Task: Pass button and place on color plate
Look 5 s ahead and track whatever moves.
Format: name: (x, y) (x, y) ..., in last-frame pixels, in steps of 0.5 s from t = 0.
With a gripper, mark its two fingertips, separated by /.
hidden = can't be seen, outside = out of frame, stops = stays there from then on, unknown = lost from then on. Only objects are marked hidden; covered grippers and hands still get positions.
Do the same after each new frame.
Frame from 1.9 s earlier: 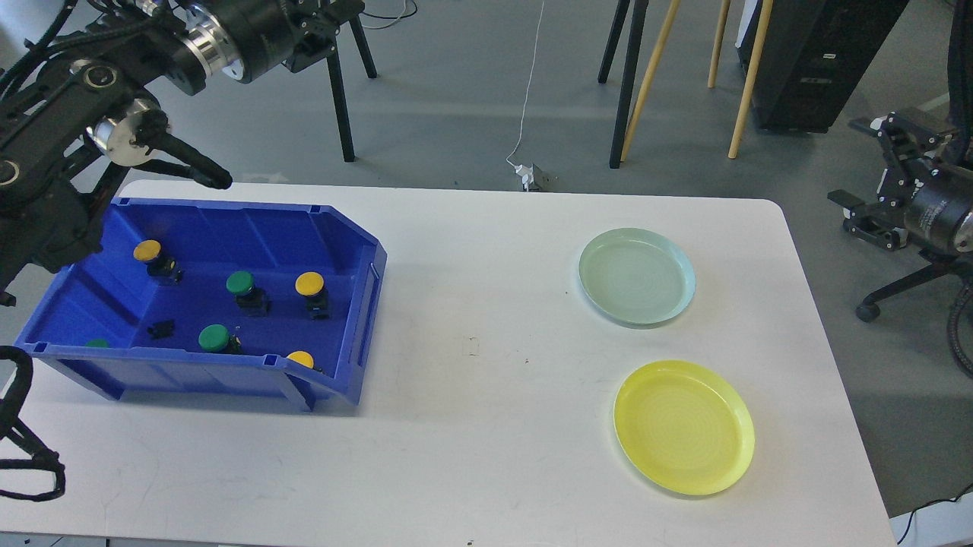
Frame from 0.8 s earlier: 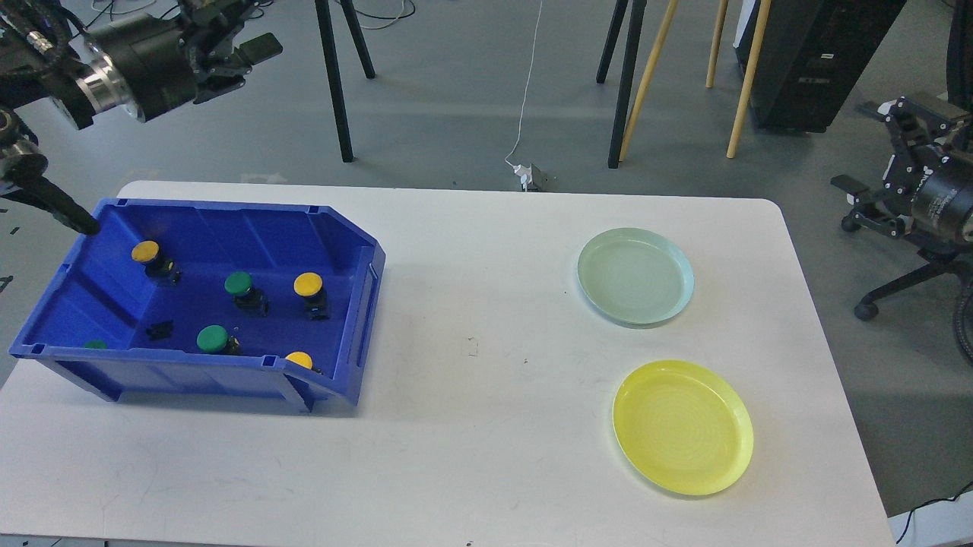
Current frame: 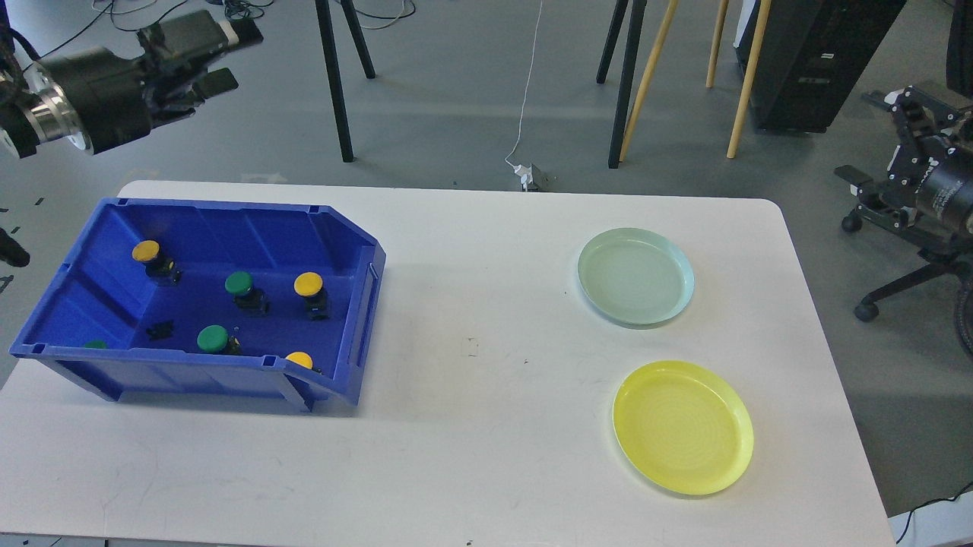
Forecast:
green push button: (246, 292) (246, 292) (246, 292) (246, 292) (246, 292) (246, 292) (251, 292) (243, 282) (217, 257) (233, 186) (400, 66)
robot's left gripper: (256, 69)/(226, 104) (241, 241)/(185, 222) (283, 273)/(231, 260) (267, 279)/(213, 269) (256, 285)/(202, 276) (256, 298)/(205, 289) (273, 287)/(231, 281) (250, 288)/(234, 286) (234, 268)/(218, 266) (200, 163)/(184, 164) (386, 28)/(372, 31)
robot's right gripper: (867, 97)/(840, 165) (867, 85)/(840, 155) (858, 95)/(837, 163) (857, 95)/(836, 163) (854, 95)/(834, 162) (852, 96)/(833, 163) (850, 97)/(832, 164) (844, 98)/(826, 165) (822, 103)/(806, 169) (771, 95)/(754, 160) (705, 53)/(682, 128)

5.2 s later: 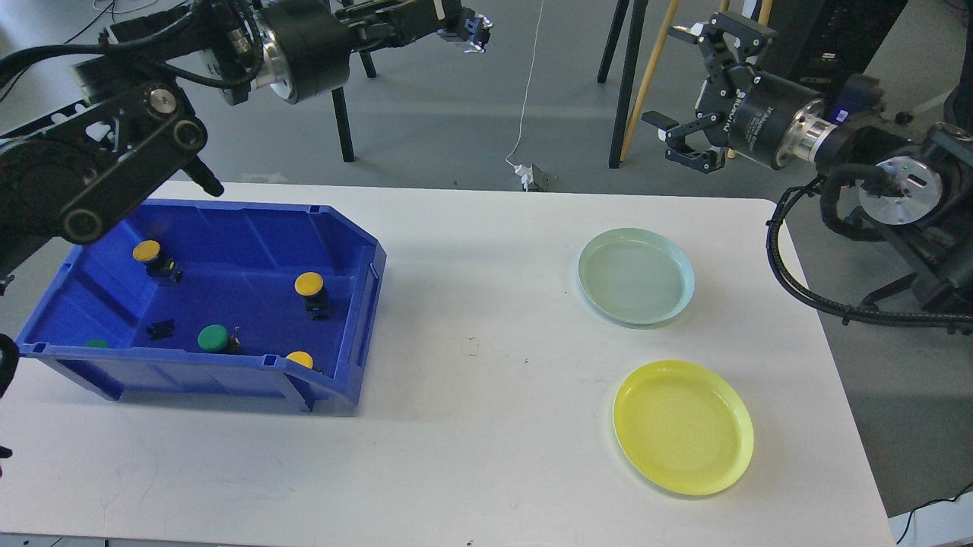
green push button: (461, 23) (511, 18) (545, 9) (561, 8) (566, 9) (570, 9) (590, 32) (669, 152) (650, 255) (630, 266) (632, 260)
robot's left gripper: (439, 12)/(425, 14) (513, 3)/(499, 3) outside outside outside (563, 3)/(524, 4) outside outside outside outside (310, 128)/(265, 132)
robot's right gripper: (674, 35)/(650, 113) outside/(584, 84) outside/(542, 68) outside/(544, 47) outside/(540, 22) outside/(542, 15) outside/(554, 12) (674, 138)/(673, 155) (649, 241)/(651, 263) (650, 230)/(655, 274) (706, 144)/(698, 205)

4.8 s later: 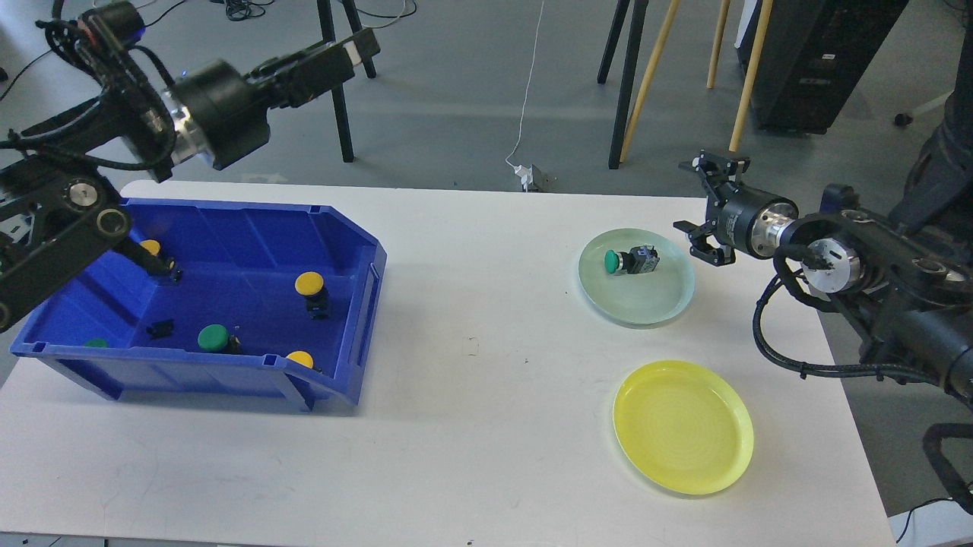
yellow push button: (313, 295) (313, 295) (313, 295) (313, 295) (313, 295) (313, 295) (311, 284) (263, 243) (320, 129) (449, 70) (521, 17)
robot's left gripper: (362, 57)/(320, 67) (253, 252)/(199, 233) (318, 280)/(271, 260) (319, 282)/(272, 258) (333, 298)/(288, 274) (323, 295)/(287, 276) (313, 282)/(297, 273) (253, 238)/(235, 230) (305, 113)/(288, 114) (446, 44)/(432, 57) outside/(490, 13)
robot's right gripper: (685, 162)/(678, 222) (754, 99)/(743, 163) (844, 113)/(834, 178) (859, 207)/(858, 268) (875, 232)/(878, 291) (872, 224)/(875, 284) (873, 223)/(876, 283) (855, 201)/(856, 261) (778, 136)/(771, 198) (664, 33)/(648, 106) outside/(554, 65)

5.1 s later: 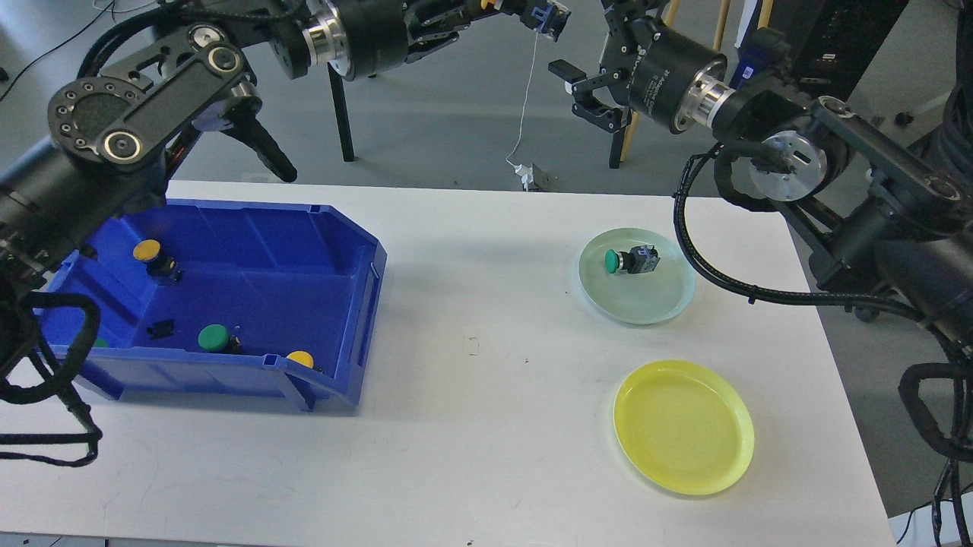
yellow push button: (531, 9) (550, 0) hidden hidden hidden (674, 6) (702, 234) (723, 391) (703, 395) (698, 401) (697, 400)
robot's left gripper: outside/(495, 13) outside outside outside outside/(493, 5) outside/(426, 37) outside outside outside outside outside
robot's right gripper: outside/(552, 61) outside/(544, 32) outside outside outside outside (710, 220)/(711, 234) (725, 371)/(734, 393) (706, 362)/(726, 412) (852, 297)/(868, 357) outside

